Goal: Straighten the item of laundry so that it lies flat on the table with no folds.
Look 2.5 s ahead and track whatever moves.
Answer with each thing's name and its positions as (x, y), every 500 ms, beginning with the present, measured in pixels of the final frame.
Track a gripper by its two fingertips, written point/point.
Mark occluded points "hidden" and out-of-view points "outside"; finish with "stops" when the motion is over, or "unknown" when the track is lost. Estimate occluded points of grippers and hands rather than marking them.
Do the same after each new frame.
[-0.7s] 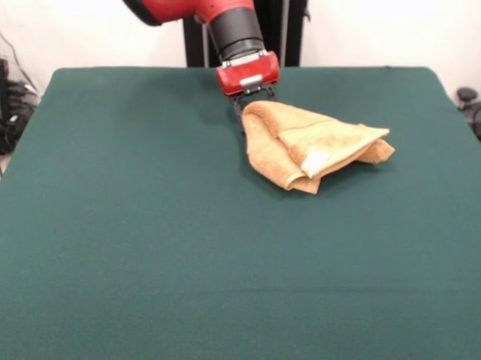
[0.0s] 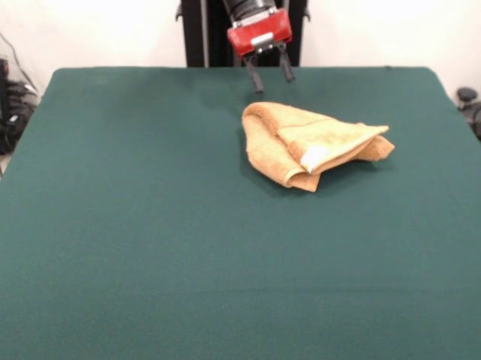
gripper: (288, 79)/(265, 88) (289, 73)/(266, 82) (286, 72)/(264, 81) (283, 72)/(260, 81) stops

